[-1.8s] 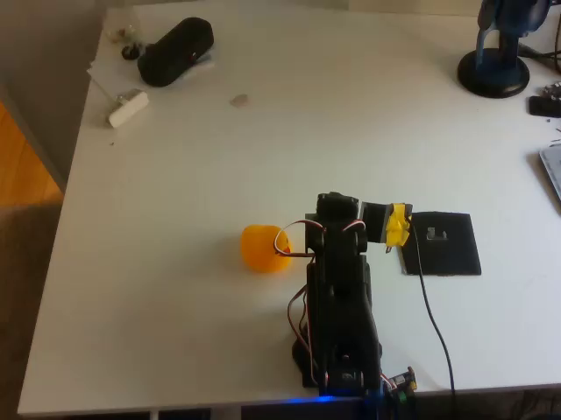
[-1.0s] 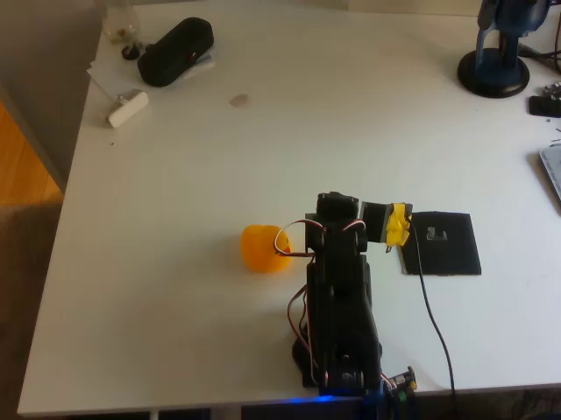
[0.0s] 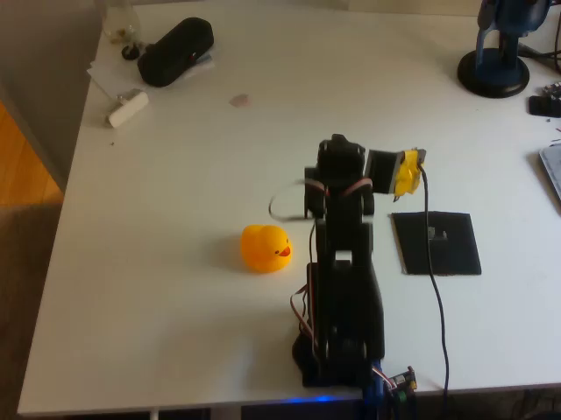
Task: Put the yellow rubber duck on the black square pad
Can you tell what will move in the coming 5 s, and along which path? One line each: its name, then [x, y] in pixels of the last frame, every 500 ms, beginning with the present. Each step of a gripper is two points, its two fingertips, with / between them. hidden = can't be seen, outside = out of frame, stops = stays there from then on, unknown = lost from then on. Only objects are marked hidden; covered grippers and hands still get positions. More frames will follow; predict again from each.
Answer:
gripper: [334, 154]/[335, 146] [332, 160]/[333, 152] [333, 168]/[332, 161] [288, 196]/[283, 190] [297, 229]/[288, 222] [303, 244]/[272, 221] [297, 237]/[267, 214] [288, 256]/[255, 241] [287, 256]/[254, 241] [292, 253]/[261, 236] [296, 260]/[265, 244]

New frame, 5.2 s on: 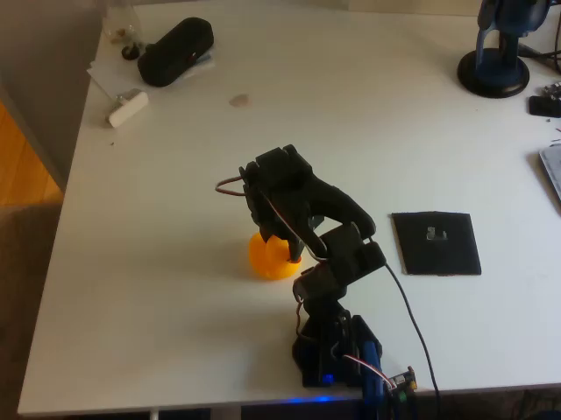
yellow rubber duck: [274, 255] [267, 231] [293, 212] [328, 195] [373, 190] [419, 205] [447, 221] [451, 237] [455, 240] [459, 236] [459, 237]
gripper: [296, 261]/[276, 250] [288, 244]/[271, 234] [282, 227]/[266, 215] [312, 207]/[301, 191] [370, 205]/[367, 186] [421, 229]/[425, 209] [435, 244]/[441, 227] [441, 256]/[448, 240] [451, 249]/[457, 233] [451, 249]/[458, 232] [451, 249]/[460, 227]

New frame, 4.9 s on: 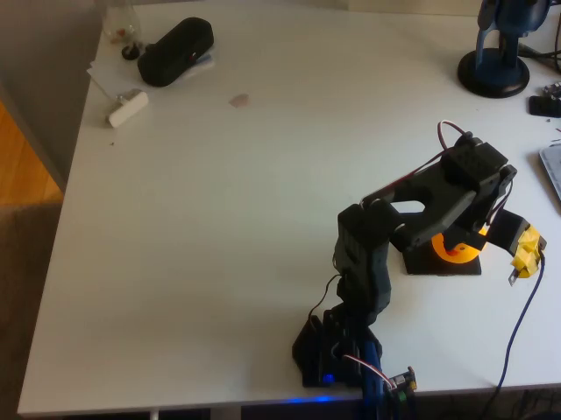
gripper: [451, 249]/[458, 232] [447, 245]/[458, 216] [413, 220]/[413, 190] [374, 189]/[372, 153] [347, 187]/[345, 161] [342, 207]/[342, 197] [341, 209]/[342, 199] [326, 214]/[326, 204] stops

